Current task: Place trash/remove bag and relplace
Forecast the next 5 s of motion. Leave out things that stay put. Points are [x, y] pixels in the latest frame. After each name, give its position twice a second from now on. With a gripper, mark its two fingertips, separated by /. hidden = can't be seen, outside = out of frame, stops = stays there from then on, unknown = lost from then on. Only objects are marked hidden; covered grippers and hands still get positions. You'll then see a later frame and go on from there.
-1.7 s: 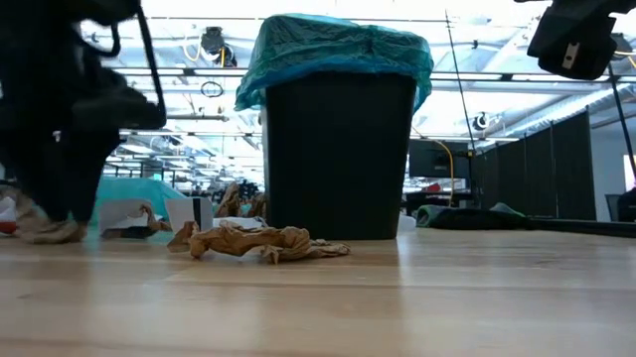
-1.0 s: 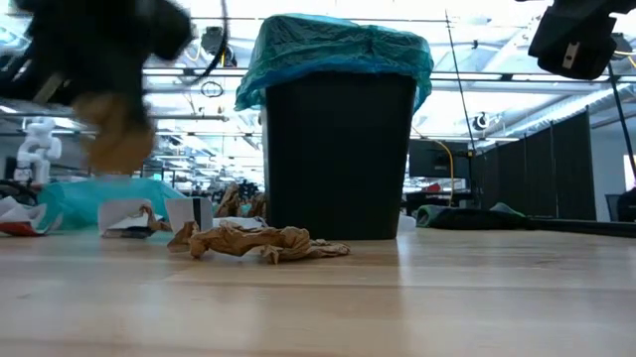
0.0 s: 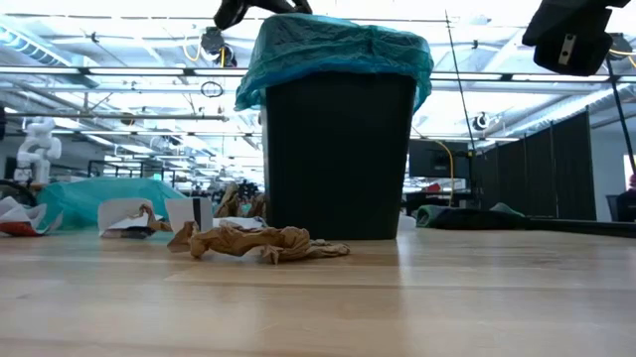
white cardboard scrap: [127, 218] [127, 218] [127, 218] [127, 218] [127, 218] [127, 218] [128, 221] [117, 209] [70, 155] hidden hidden
white carton with black stripe: [211, 220] [211, 220] [211, 220] [211, 220] [211, 220] [211, 220] [217, 220] [229, 221] [253, 222] stops
twisted brown paper: [221, 210] [221, 210] [221, 210] [221, 210] [221, 210] [221, 210] [221, 210] [218, 210] [207, 210] stops
robot's left gripper: [306, 19]/[312, 11] [306, 24]/[315, 10] [301, 28]/[305, 17] [245, 34]/[247, 24] [184, 49]/[186, 41] [124, 148]/[129, 144] [120, 221]/[124, 230] [118, 258]/[119, 259] [75, 111]/[75, 111] outside [301, 16]/[304, 11]

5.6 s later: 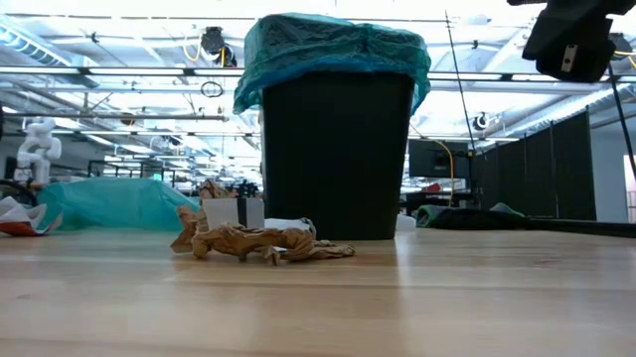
white carton with black stripe: [253, 222] [253, 222] [253, 222] [253, 222] [253, 222] [253, 222] [269, 224] [288, 226] [304, 227] stops
long crumpled brown paper: [268, 244] [268, 244] [268, 244] [268, 244] [268, 244] [268, 244] [285, 249] [305, 255] [322, 260] stops
black bin with teal liner: [333, 126] [333, 126] [333, 126] [330, 129] [326, 132] [323, 136] [336, 136] [354, 135] [369, 134] stops
twisted brown paper: [207, 210] [207, 210] [207, 210] [209, 213] [213, 216] [216, 220] [231, 218] [248, 215] [262, 213] stops
teal plastic bag: [115, 204] [115, 204] [115, 204] [116, 206] [116, 208] [117, 210] [121, 211] [126, 213] stops
robot's left gripper: outside outside [165, 57]/[175, 49] [197, 141]/[202, 141] [190, 185]/[199, 187] [219, 232]/[229, 234] [249, 225]/[249, 225] [264, 131]/[264, 131] outside outside outside
robot's right gripper: [526, 58]/[526, 58] [524, 63]/[524, 63] [530, 61]/[530, 61] [530, 51]/[530, 51] [527, 46]/[527, 46] [526, 46]/[526, 46] [514, 54]/[514, 54] [515, 54]/[515, 54] [515, 54]/[515, 54] [517, 32]/[517, 32] [503, 49]/[503, 49]

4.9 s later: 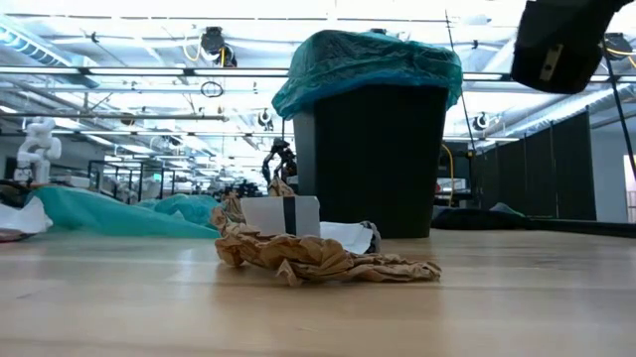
white carton with black stripe: [304, 227] [304, 227] [304, 227] hidden hidden hidden [344, 18] hidden hidden hidden hidden
long crumpled brown paper: [322, 260] [322, 260] [322, 260] [343, 261] [365, 262] [378, 263] stops
robot's left gripper: outside [149, 11]/[149, 11] [58, 55]/[58, 55] [13, 111]/[13, 111] [3, 120]/[3, 120] [4, 131]/[4, 131] [64, 133]/[64, 133] [127, 170]/[127, 170] [145, 135]/[145, 135] [139, 67]/[139, 67] [136, 69]/[136, 69]
robot's right gripper: [516, 53]/[516, 53] [393, 18]/[394, 21] [280, 40]/[294, 73] [288, 217]/[309, 226] [372, 111]/[372, 111] outside [351, 24]/[351, 24] [355, 49]/[361, 54] outside/[373, 14] outside/[422, 13] [313, 145]/[331, 159]

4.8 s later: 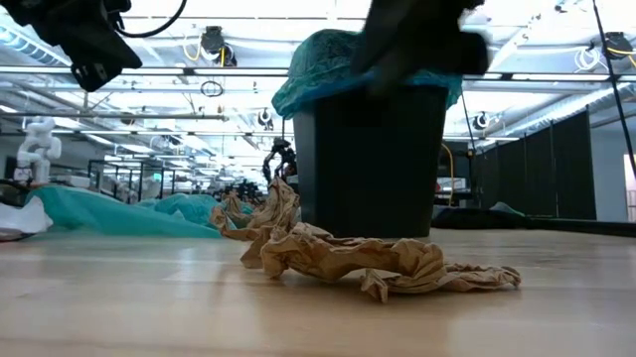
long crumpled brown paper: [378, 263] [378, 263] [378, 263] [382, 263] [392, 264] [394, 264] [394, 264] [394, 264] [394, 264] [397, 264] [404, 263]
black bin with teal liner: [369, 134] [363, 136] [358, 138] stops
twisted brown paper: [262, 213] [258, 215] [234, 214] [226, 161] [260, 33] [306, 0] hidden hidden hidden hidden hidden
robot's left gripper: [138, 65]/[138, 65] [121, 80]/[121, 80] [106, 92]/[106, 92] [105, 93]/[105, 93] [108, 94]/[108, 94] [110, 92]/[110, 92] [110, 93]/[110, 93] [113, 94]/[113, 94] [116, 94]/[116, 94] [101, 90]/[101, 90] [91, 87]/[91, 87]
robot's right gripper: [354, 78]/[370, 98] [279, 180]/[298, 189] [254, 216]/[268, 222] [271, 228]/[271, 229] outside outside [354, 45]/[360, 50] outside/[366, 3] outside [353, 44]/[368, 85] [351, 204]/[371, 229]

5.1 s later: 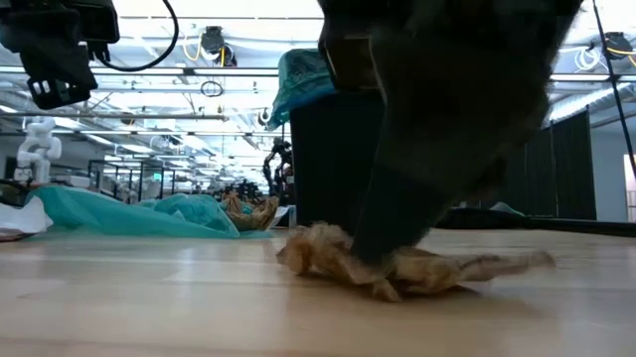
long crumpled brown paper: [405, 263] [475, 151] [492, 69] [429, 35] [392, 27] [392, 46] hidden hidden hidden hidden hidden
robot's left gripper: [91, 87]/[91, 87] [91, 87]/[91, 87] [92, 89]/[92, 89] [129, 79]/[129, 79] [167, 71]/[167, 71] [179, 103]/[179, 103] [174, 107]/[174, 107] [175, 108]/[182, 91] [172, 18]/outside [62, 18]/outside outside
robot's right gripper: [368, 247]/[383, 261] [525, 248]/[525, 248] [452, 22]/[452, 22] [397, 6]/[397, 6] [370, 46]/[374, 52] [366, 46]/[374, 57] [362, 47]/[369, 60] [379, 45]/[384, 58] [456, 23]/[460, 42] [499, 6]/[505, 40] [533, 20]/[536, 58]

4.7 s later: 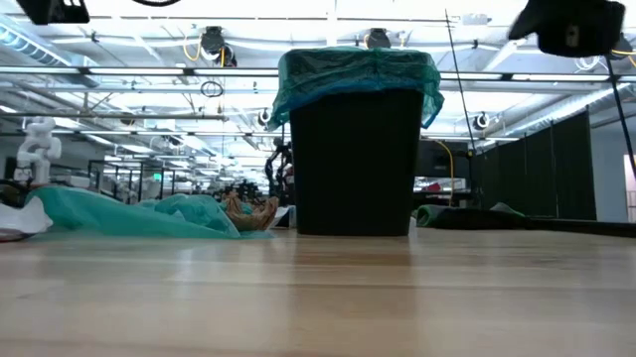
small teal and white wad: hidden hidden hidden hidden hidden hidden hidden [283, 18] [314, 37] hidden hidden
robot's left gripper: [34, 22]/outside outside outside outside outside outside outside [285, 3]/[285, 3] [315, 32]/[315, 32] [322, 51]/[325, 47] [276, 26]/[280, 19]
robot's right gripper: outside/[514, 38] [537, 25]/[537, 63] [545, 23]/[538, 62] [550, 22]/[540, 61] [550, 22]/[540, 61] [543, 19]/[532, 58] [532, 56]/[527, 85] [508, 71]/[516, 96] [505, 104]/[517, 125] [499, 103]/[513, 126] [499, 103]/[512, 125]

